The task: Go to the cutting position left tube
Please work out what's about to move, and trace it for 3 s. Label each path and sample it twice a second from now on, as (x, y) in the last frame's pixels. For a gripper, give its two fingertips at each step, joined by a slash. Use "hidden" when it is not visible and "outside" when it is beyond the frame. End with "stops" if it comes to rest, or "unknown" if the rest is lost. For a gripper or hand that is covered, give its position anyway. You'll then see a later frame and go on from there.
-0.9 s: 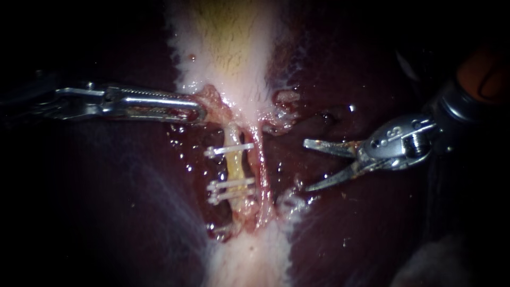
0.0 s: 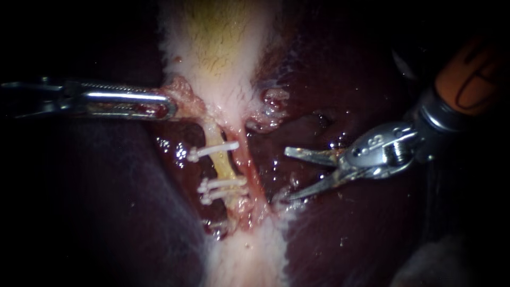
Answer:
yellow duct with white clips: (222, 166) (222, 166) (222, 166) (221, 166) (217, 166) (207, 168) (204, 170)
right gripper: (285, 151)/(283, 200) (248, 164)/(248, 209) (230, 161)/(227, 203) (226, 153)/(214, 193) (213, 160)/(201, 200) (180, 165)/(185, 204) (167, 170)/(175, 209)

